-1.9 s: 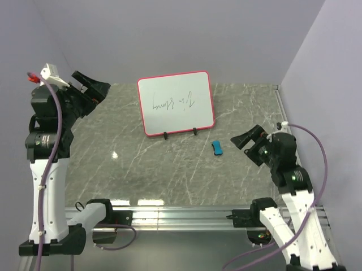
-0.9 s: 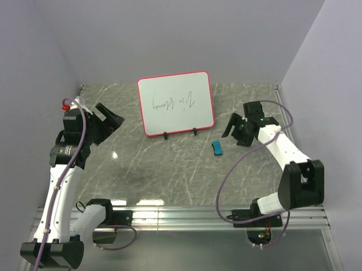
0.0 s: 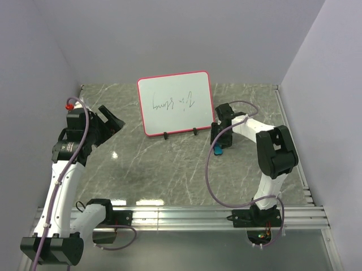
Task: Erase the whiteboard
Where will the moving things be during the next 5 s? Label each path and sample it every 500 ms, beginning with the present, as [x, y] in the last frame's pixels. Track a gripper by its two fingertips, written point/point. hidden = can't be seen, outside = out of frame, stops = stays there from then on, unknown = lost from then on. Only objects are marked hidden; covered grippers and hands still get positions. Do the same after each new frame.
red-framed whiteboard: [176, 103] [176, 103] [176, 103] [176, 103] [176, 104] [176, 104] [178, 112] [178, 117] stops
blue eraser: [217, 148] [218, 148] [219, 144] [223, 145] [222, 147] [220, 146] [183, 122] [161, 112] [164, 117] [165, 115] [168, 119]
robot's left gripper: [108, 134]/[123, 122] [110, 132]/[125, 120] [122, 108]/[136, 98] [134, 90]/[142, 81] [149, 93]/[152, 88] [154, 102]/[154, 101] [161, 122]/[161, 122] [162, 129]/[163, 128] stops
robot's right gripper: [212, 147]/[222, 148] [216, 148]/[220, 149] [216, 138]/[220, 139] [221, 142]/[225, 142] [220, 145]/[224, 145] [218, 142]/[222, 143] [192, 114]/[195, 116] [157, 106]/[160, 107] [163, 115]/[166, 117] [162, 109]/[165, 110] [167, 118]/[171, 119]

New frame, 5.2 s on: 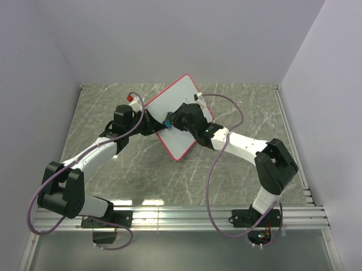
blue eraser: [169, 121] [178, 136] [177, 130] [172, 113] [180, 133] [180, 122] [180, 111] [186, 130] [184, 125] [175, 112] [182, 128]
robot's right gripper: [169, 119]/[172, 121] [179, 136]/[182, 137] [179, 129]/[182, 131] [167, 102]/[170, 104] [182, 139]/[184, 141] [180, 109]/[182, 112] [179, 106]/[181, 109] [193, 147]/[196, 149] [182, 113]/[184, 116] [174, 105]/[177, 108] [183, 128]/[186, 131]

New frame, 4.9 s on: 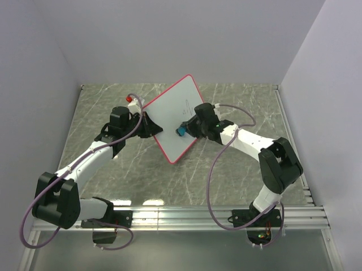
red-framed whiteboard: [178, 118] [178, 117] [178, 118] [178, 117] [178, 118] [179, 117] [179, 117] [179, 117] [180, 116] [183, 115] [184, 115]
blue eraser: [182, 129] [182, 124] [173, 99] [189, 131] [184, 113] [188, 117] [194, 123] [190, 103] [200, 131] [219, 130] [228, 152]
robot's right gripper: [182, 126]/[185, 130] [182, 121]/[184, 124] [173, 96]/[175, 99] [189, 129]/[192, 132] [179, 92]/[181, 96] [194, 125]/[196, 128] [192, 109]/[195, 112] [187, 90]/[189, 93] [200, 127]/[203, 131] [220, 125]/[223, 128] [230, 147]/[233, 150]

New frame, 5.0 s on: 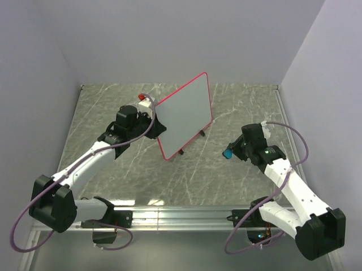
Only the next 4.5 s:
red-framed whiteboard: [184, 115] [175, 105] [171, 104] [166, 108] [157, 107] [160, 110] stops
blue eraser: [228, 152] [230, 156] [232, 158] [233, 160] [235, 160] [235, 160] [237, 161] [239, 161] stops
robot's left gripper: [164, 127]/[164, 127] [154, 115]/[154, 115] [153, 118]/[154, 118] [150, 124]/[151, 124] [141, 145]/[156, 146] [135, 139]/[153, 140] [130, 135]/[150, 135] [125, 136]/[145, 134] [131, 116]/[151, 111] [128, 116]/[148, 109]
robot's right gripper: [230, 147]/[233, 150] [232, 152]/[235, 154] [233, 153]/[237, 155] [234, 155]/[238, 158] [235, 155]/[238, 158] [236, 155]/[239, 158] [230, 151]/[244, 161] [231, 140]/[246, 151] [238, 111]/[253, 120] [247, 131]/[261, 139]

